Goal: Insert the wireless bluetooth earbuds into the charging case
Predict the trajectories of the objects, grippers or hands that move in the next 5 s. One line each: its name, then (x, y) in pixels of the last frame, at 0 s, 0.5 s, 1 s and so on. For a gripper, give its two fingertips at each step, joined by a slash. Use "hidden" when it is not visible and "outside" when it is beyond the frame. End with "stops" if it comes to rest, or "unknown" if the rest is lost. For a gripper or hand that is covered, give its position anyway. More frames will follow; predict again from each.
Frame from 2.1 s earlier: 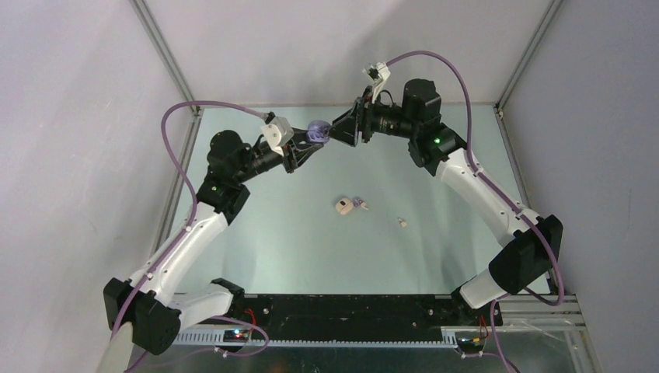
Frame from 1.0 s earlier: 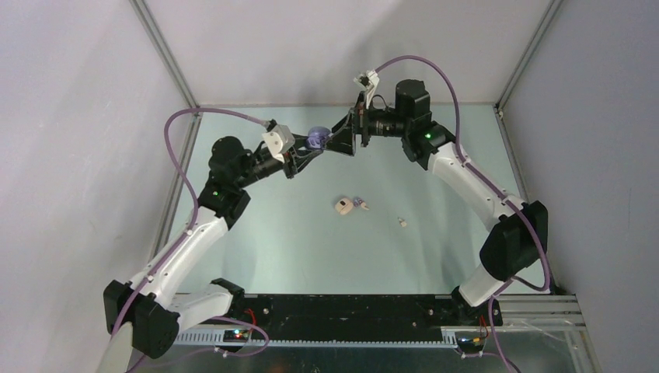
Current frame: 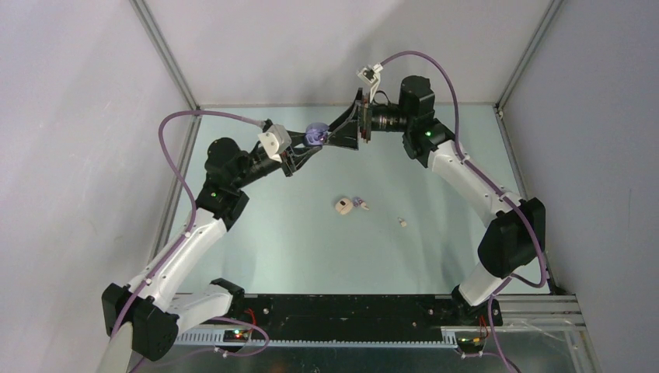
purple charging case: (317, 134) (317, 134) (317, 134) (316, 135) (315, 134) (315, 135) (315, 135) (316, 134) (311, 134) (300, 134) (291, 135)
robot's left gripper: (317, 137)/(322, 145) (317, 137)/(322, 145) (317, 137)/(322, 145) (317, 138)/(322, 146) (316, 137)/(321, 145) (316, 137)/(321, 145) (316, 138)/(321, 146) (316, 137)/(321, 145) (316, 137)/(321, 145) (297, 140)/(303, 146) (286, 142)/(293, 147)
robot's right gripper: (324, 140)/(328, 128) (323, 139)/(328, 126) (321, 145)/(324, 129) (319, 138)/(326, 125) (321, 136)/(328, 124) (322, 136)/(329, 125) (320, 139)/(329, 127) (329, 146)/(334, 131) (363, 157)/(370, 142) (364, 180)/(365, 176) (356, 197)/(357, 190)

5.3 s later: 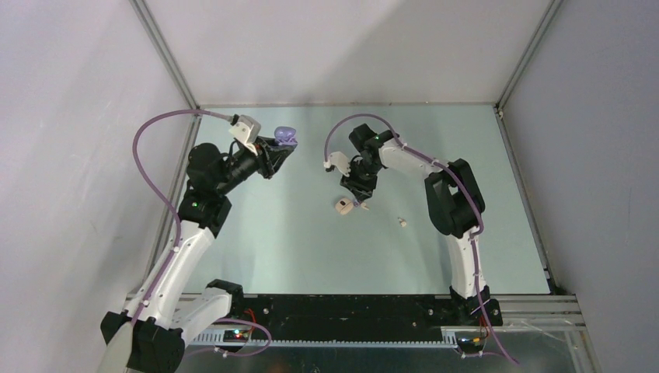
purple charging case: (285, 136) (292, 144) (300, 155) (302, 156) (302, 155) stops
purple earbud: (357, 201) (357, 201) (357, 201) (356, 202) (360, 202) hidden hidden hidden (384, 216) hidden hidden
robot's left gripper: (286, 141)/(292, 146) (291, 146)/(297, 152) (300, 160)/(304, 166) (301, 160)/(304, 167) (302, 160)/(304, 167) (302, 158)/(304, 164) stops
robot's right gripper: (359, 201)/(360, 194) (362, 201)/(363, 196) (360, 203)/(361, 196) (356, 202)/(357, 200) (362, 200)/(362, 199) (373, 201)/(372, 199) (380, 211)/(378, 210) (386, 211)/(375, 201) (380, 224)/(380, 222) (381, 220)/(382, 219) (382, 221)/(383, 216)

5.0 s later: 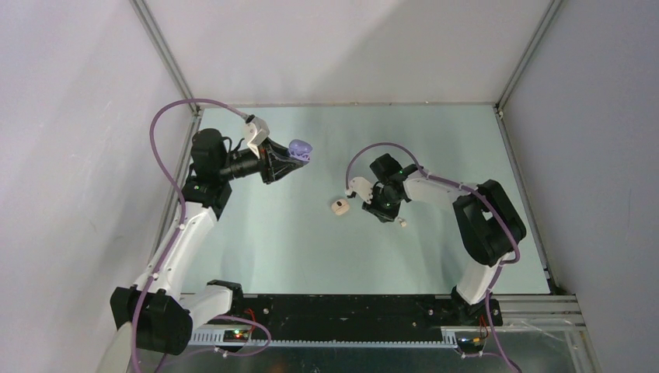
robot's right gripper: (382, 221)/(383, 216) (385, 211)/(386, 210) (388, 200)/(388, 200) (379, 209)/(382, 207) (383, 209)/(387, 207) (390, 205)/(393, 204) (387, 204)/(387, 204) (387, 204)/(391, 202) (397, 200)/(405, 199) (396, 199)/(396, 199) (386, 214)/(384, 207)

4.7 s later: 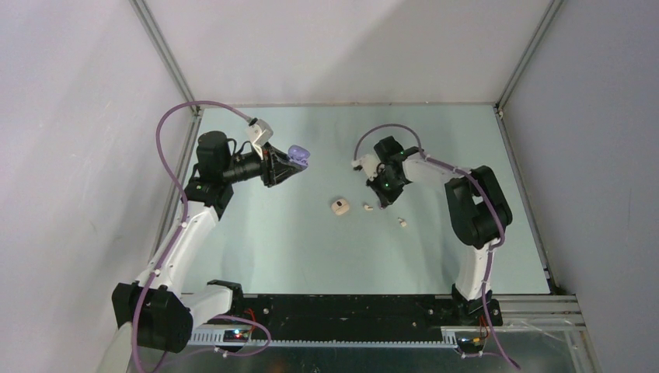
purple charging case: (298, 157) (298, 160) (297, 158) (297, 157) (296, 157) (295, 157) (295, 156) (297, 157) (308, 161) (324, 180) (331, 184)
purple earbud: (382, 205) hidden (383, 209) (384, 210) hidden (387, 209) hidden (395, 199) (379, 189) (350, 181) (339, 182)
robot's left gripper: (297, 161)/(301, 167) (297, 164)/(301, 170) (298, 164)/(301, 169) (296, 162)/(300, 168) (296, 162)/(300, 167) (296, 162)/(300, 167) (296, 160)/(300, 166) (296, 161)/(300, 166) (305, 168)/(307, 175) (325, 186)/(322, 195) (334, 176)/(333, 185)
robot's right gripper: (385, 204)/(385, 204) (386, 208)/(382, 198) (379, 196)/(379, 193) (376, 212)/(376, 212) (380, 213)/(382, 211) (382, 210)/(385, 208) (388, 203)/(390, 201) (391, 199)/(391, 199) (380, 186)/(380, 186) (345, 186)/(345, 186) (339, 188)/(339, 188)

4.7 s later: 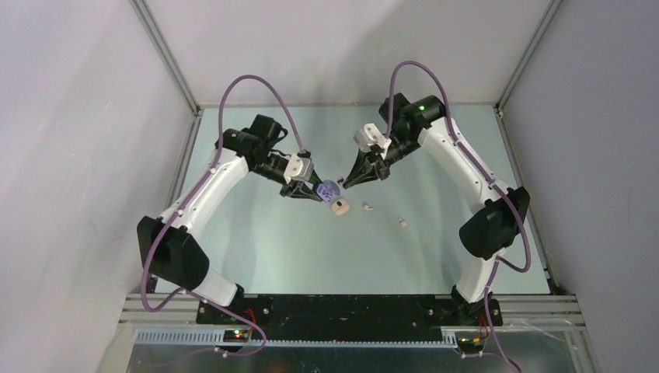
purple charging case: (328, 191) (333, 180) (332, 180) (329, 183) (329, 188) (329, 191) (328, 191) (328, 191) (327, 188) (316, 183) (305, 177)
purple earbud: (341, 181) (337, 183) (334, 183) (331, 185) (329, 189) (328, 191) (328, 192) (328, 192) (331, 192) (351, 206) (367, 217)
robot's left gripper: (326, 190)/(323, 199) (338, 170)/(337, 179) (335, 178)/(332, 187) (332, 185)/(329, 194) (333, 186)/(330, 195) (330, 190)/(327, 199) (330, 189)/(327, 198) (330, 190)/(327, 199) (329, 189)/(327, 197) (314, 185)/(315, 193) (303, 179)/(305, 187)
robot's right gripper: (343, 187)/(343, 187) (337, 188)/(337, 188) (335, 186)/(335, 186) (331, 190)/(331, 190) (331, 192)/(331, 192) (330, 195)/(330, 195) (328, 196)/(328, 196) (329, 196)/(329, 196) (331, 192)/(331, 192) (353, 206)/(353, 206) (374, 221)/(374, 221)

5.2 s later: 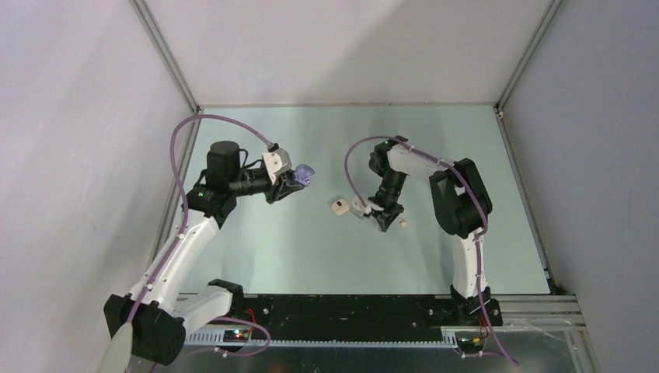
purple charging case: (303, 175) (302, 172) (300, 169) (292, 161) stops
purple earbud: hidden hidden (388, 229) (389, 230) (389, 229) hidden hidden hidden (394, 203) stops
robot's left gripper: (301, 177)/(304, 185) (300, 177)/(303, 185) (298, 171)/(302, 179) (291, 164)/(297, 171) (291, 164)/(296, 171) (291, 164)/(296, 171) (291, 164)/(296, 171) (291, 164)/(296, 171) (292, 165)/(297, 172) stops
robot's right gripper: (384, 231)/(384, 231) (393, 230)/(389, 228) (384, 227)/(383, 223) (386, 235)/(386, 234) (385, 233)/(387, 229) (387, 226)/(389, 222) (389, 215)/(391, 211) (392, 209)/(393, 207) (390, 197)/(390, 197) (387, 197)/(388, 195) (386, 206)/(387, 205)

